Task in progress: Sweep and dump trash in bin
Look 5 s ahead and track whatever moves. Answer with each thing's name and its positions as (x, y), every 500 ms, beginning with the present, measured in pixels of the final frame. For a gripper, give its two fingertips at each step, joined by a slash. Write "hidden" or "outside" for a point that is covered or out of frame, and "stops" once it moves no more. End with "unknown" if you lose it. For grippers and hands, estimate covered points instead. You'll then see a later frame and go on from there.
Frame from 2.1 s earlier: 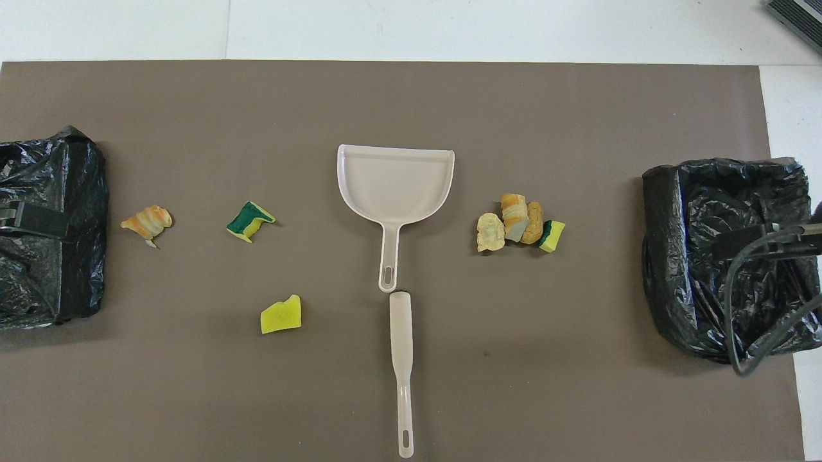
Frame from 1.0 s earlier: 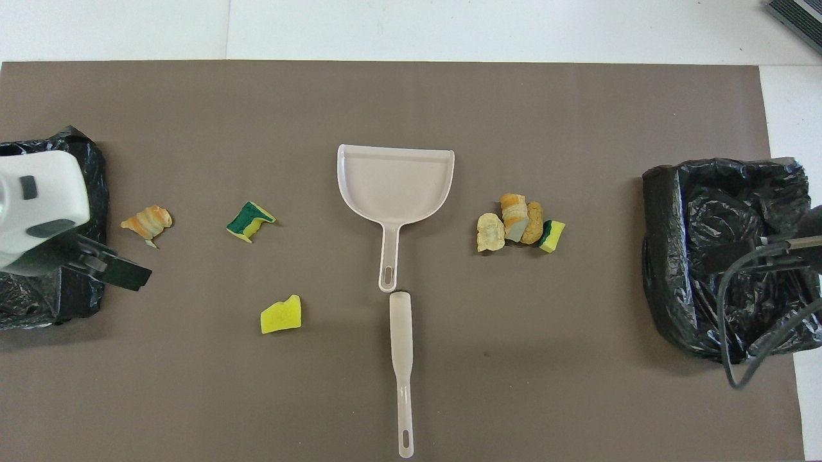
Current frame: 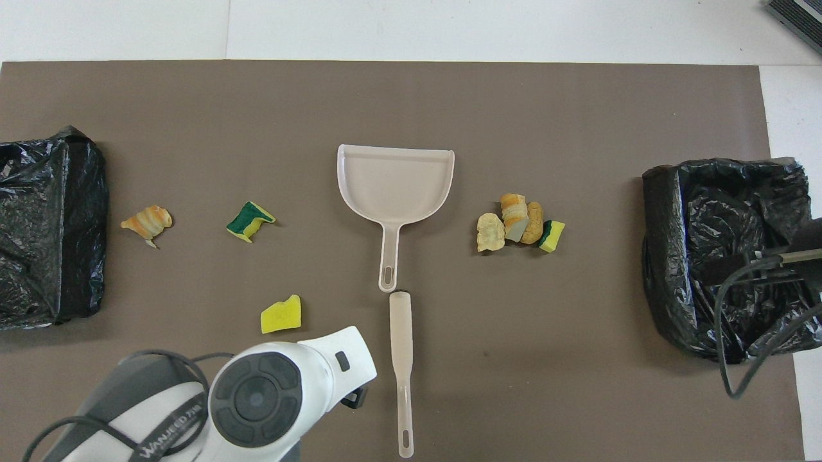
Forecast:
beige dustpan: (394, 195) (394, 195) (394, 195) (394, 195) (394, 195) (394, 195) (394, 195) (392, 195) (383, 180) (399, 188) (431, 219)
beige hand brush: (402, 367) (402, 367) (402, 367) (402, 367) (402, 367) (387, 365) (356, 361) (288, 334) (198, 296) (114, 237) (95, 215)
robot's left gripper: (344, 383)/(291, 364) (430, 415)/(379, 407) (433, 406)/(383, 402) (419, 404)/(396, 402) (416, 403)/(395, 402) (410, 403)/(396, 402) (372, 400)/(357, 401) (292, 371)/(276, 370) (194, 336)/(179, 332) (92, 274)/(75, 271) (75, 243)/(60, 239)
robot's right gripper: (777, 270)/(707, 276) (683, 200)/(623, 208) (573, 188)/(517, 190) (526, 201)/(473, 202) (438, 219)/(389, 216) (407, 234)/(359, 233) (410, 248)/(369, 246) (397, 250)/(381, 249) (401, 235)/(384, 237) (463, 244)/(447, 253) (515, 235)/(510, 252)

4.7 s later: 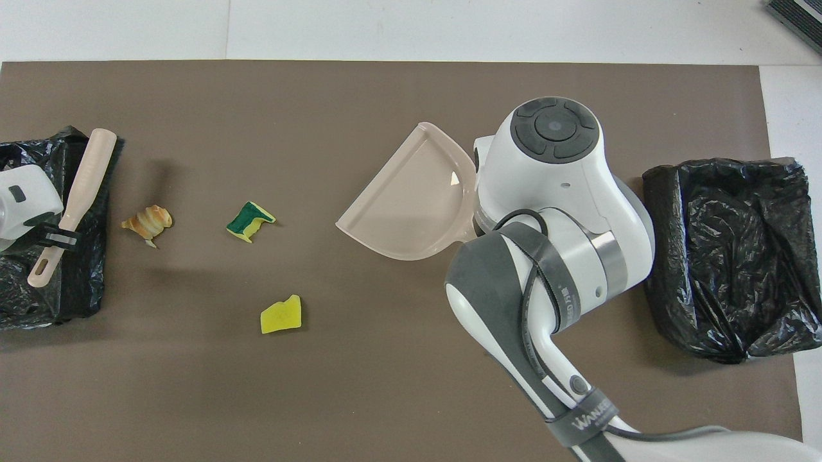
beige dustpan: (419, 203) (441, 233) (418, 254) (404, 264) (398, 270) (393, 265) (390, 262) (392, 263) (395, 266) (398, 271) (403, 275)
beige hand brush: (77, 201) (112, 227) (153, 261) (165, 263) (150, 249) (207, 266) (241, 281) (211, 285) (201, 319) (238, 343) (290, 339)
croissant piece: (148, 223) (150, 223) (185, 252) (218, 269) (219, 270) (249, 286) (270, 298) (271, 300) (271, 300) (280, 297) (315, 282)
green and yellow sponge piece: (250, 221) (250, 221) (250, 221) (250, 221) (252, 222) (283, 238) (306, 252) (310, 259) (310, 259) (310, 259) (319, 245)
yellow sponge piece: (281, 314) (281, 314) (281, 314) (281, 314) (281, 315) (284, 319) (287, 323) (289, 326) (289, 326) (298, 325) (324, 318)
robot's left gripper: (66, 238)/(50, 234) (96, 258)/(82, 253) (142, 295)/(129, 290) (147, 297)/(135, 292) (140, 282)/(127, 279) (190, 294)/(178, 288) (227, 315)/(217, 307) (196, 317)/(183, 312) (198, 351)/(184, 353) (247, 378)/(233, 381) (294, 368)/(280, 371)
robot's right gripper: (492, 243)/(481, 257) (520, 234)/(519, 251) (491, 247)/(491, 263) (476, 258)/(475, 274) (467, 263)/(467, 278) (466, 262)/(465, 278) (459, 263)/(456, 279) (461, 261)/(460, 276) (465, 250)/(467, 266) (467, 252)/(468, 267) (477, 264)/(478, 280)

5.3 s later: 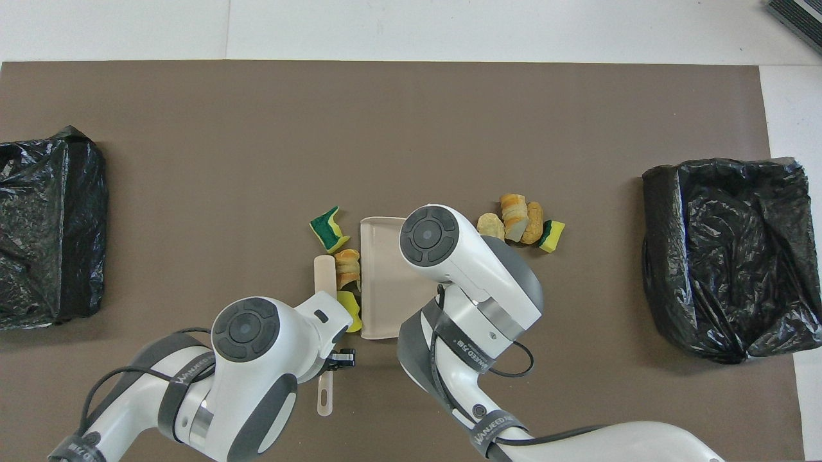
beige dustpan: (406, 277) (407, 276) (407, 276) (412, 269) (422, 260) (422, 260) (418, 261) (417, 263) stops
beige hand brush: (325, 331) (387, 325) (338, 307) (297, 261) (292, 230) (314, 237) (316, 239) (284, 235) (290, 269) (348, 292) (356, 292)
croissant piece: (345, 268) (397, 253) (392, 256) (397, 249) (409, 239) (409, 238) (406, 240) (403, 243) (405, 251) (420, 249) (430, 236)
green and yellow sponge piece: (329, 231) (333, 230) (333, 230) (333, 230) (337, 230) (348, 241) (356, 247) (356, 240) (366, 247) (403, 260) (408, 262)
yellow sponge piece: (345, 311) (410, 299) (362, 292) (317, 254) (309, 232) (326, 244) (333, 255) (325, 258) (337, 262) (381, 277) (404, 284)
robot's left gripper: (333, 362)/(319, 362) (393, 361)/(379, 358) (349, 349)/(335, 347) (288, 297)/(273, 295) (287, 266)/(275, 262) (327, 285)/(315, 280) (291, 273)/(281, 270) (279, 271)/(267, 268) (281, 305)/(268, 303) (352, 329)/(339, 325) (358, 325)/(345, 323)
robot's right gripper: (478, 263)/(479, 279) (479, 263)/(480, 279) (479, 263)/(480, 279) (486, 258)/(486, 274) (495, 253)/(494, 269) (493, 257)/(491, 273) stops

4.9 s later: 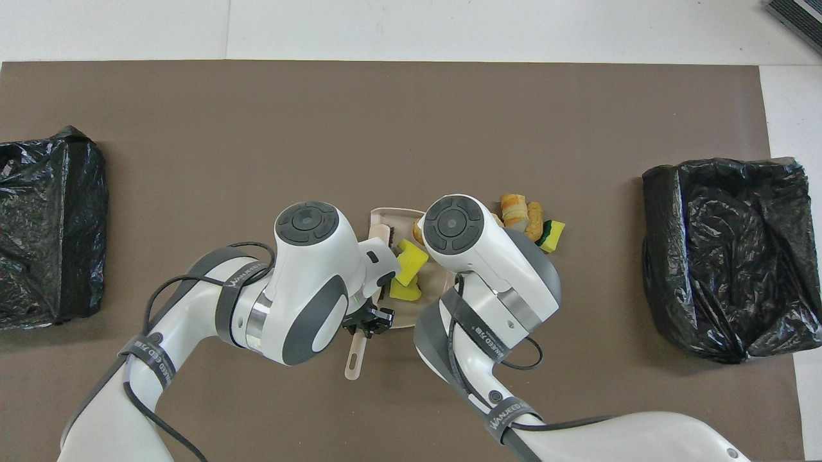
beige dustpan: (415, 268) (415, 268) (449, 238) (587, 228) (727, 243) (793, 256) (810, 258) (821, 258) (821, 254) (821, 250) (821, 237)
beige hand brush: (369, 296) (314, 279) (279, 270) (315, 311) (342, 357) (357, 376) (367, 376) stops
croissant piece: (430, 236) (430, 236) (469, 212) (597, 216) (739, 236) (802, 244) (804, 247) (804, 249) (805, 246) (715, 246) (694, 245)
green and yellow sponge piece: (408, 262) (407, 263) (439, 232) (572, 223) (717, 239) (778, 253) (772, 259) (742, 274) (737, 276) stops
yellow sponge piece: (403, 284) (404, 284) (431, 253) (559, 249) (702, 267) (772, 284) (785, 288) (762, 298) stops
robot's left gripper: (369, 330)/(356, 328) (315, 311)/(302, 311) (279, 301)/(265, 301) (306, 332)/(292, 332) (347, 407)/(332, 405) (365, 411)/(351, 411) (360, 380)/(308, 384) (283, 313)/(224, 323) (240, 280)/(177, 285) (152, 237)/(88, 238) (57, 219)/outside
robot's right gripper: (487, 257)/(487, 273) (487, 257)/(487, 273) (514, 240)/(512, 256) (667, 231)/(664, 250) outside outside outside outside outside outside outside

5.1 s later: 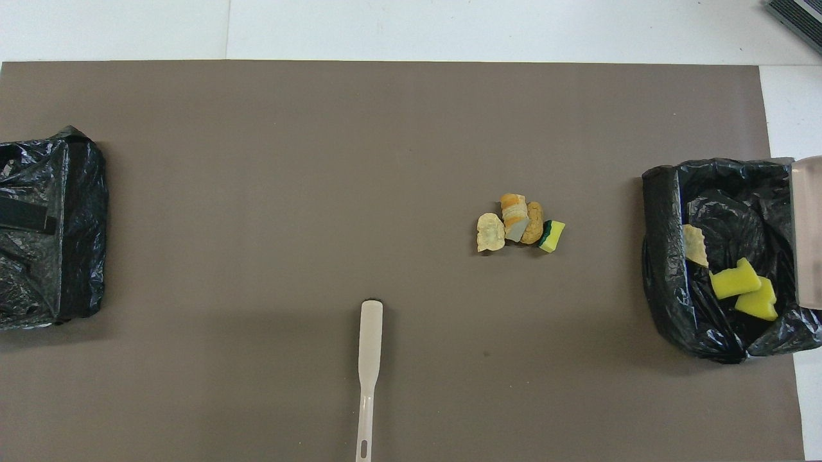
beige dustpan: (821, 234) (744, 184) (590, 169) (470, 152) (394, 169) (371, 180) stops
beige hand brush: (369, 376) (369, 376) (369, 376) (369, 376) (369, 376) (369, 376) (369, 376) (369, 376) (369, 376) (369, 376) (402, 380)
robot's left gripper: (46, 224)/outside (36, 233)/outside (65, 234)/outside (92, 226)/(20, 225) (92, 223)/(22, 218) (87, 221)/(16, 216) (79, 220)/(7, 216) (79, 220)/(7, 216) (114, 223)/(43, 213) (237, 196)/(177, 184) (304, 189)/(250, 180)
robot's right gripper: outside outside (629, 251)/(609, 256) (479, 228)/(461, 226) (388, 237)/(372, 235) (371, 245)/(354, 244) (391, 253)/(340, 250) (390, 337)/(335, 333) (392, 411)/(343, 407) (390, 408)/(352, 405) (379, 408)/(366, 407)

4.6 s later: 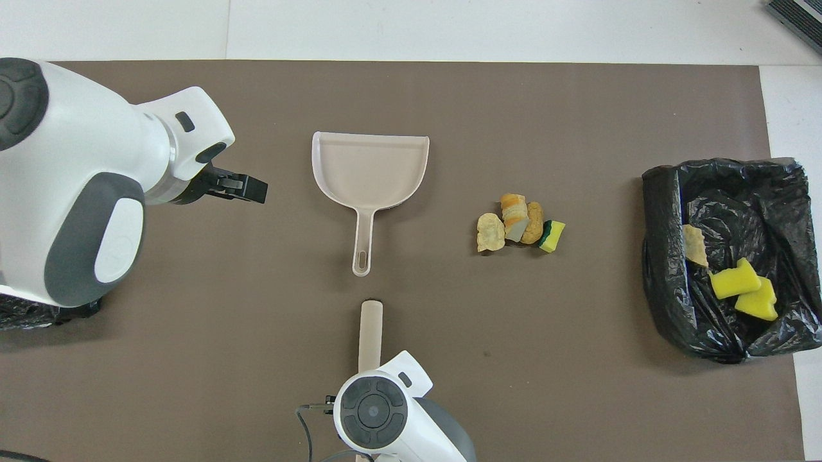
beige dustpan: (369, 182) (369, 182) (369, 182) (369, 182) (370, 180) (369, 177) (353, 171) (346, 185) (367, 222) (383, 232) (392, 234)
beige hand brush: (369, 376) (410, 380) (500, 357) (589, 312) (595, 284) (562, 274) (543, 266) (538, 260) (533, 262) (503, 261) (470, 258)
pale bread piece: (489, 232) (489, 232) (489, 232) (489, 232) (489, 232) (483, 233) (471, 235) (465, 235) (464, 235) (456, 241) (453, 247)
orange and white striped bread piece: (515, 217) (515, 217) (515, 217) (515, 217) (515, 217) (504, 214) (483, 210) (473, 208) (470, 207) (439, 202) (409, 196)
golden brown nugget: (532, 223) (532, 223) (532, 223) (532, 223) (532, 223) (520, 222) (500, 218) (492, 216) (489, 214) (461, 207) (431, 202)
small yellow and green sponge piece: (551, 235) (551, 235) (551, 235) (551, 235) (551, 234) (537, 231) (517, 227) (510, 223) (506, 223) (474, 223) (438, 222)
robot's left gripper: (255, 192)/(196, 181) (317, 190)/(265, 182) (345, 209)/(298, 201) (381, 236)/(334, 230) (378, 250)/(340, 246) (368, 252)/(352, 250) (313, 232)/(298, 224) (262, 227)/(255, 213) (284, 246)/(281, 230) (299, 253)/(296, 237) (308, 255)/(305, 239)
robot's right gripper: (386, 407)/(357, 405) (384, 410)/(371, 409) (512, 418)/(496, 418) (633, 327)/(617, 328) (613, 311)/(599, 313) (579, 291)/(566, 292) (544, 296)/(531, 297) (548, 285)/(534, 285) (545, 287)/(532, 288) (518, 290)/(505, 290) (477, 290)/(465, 291)

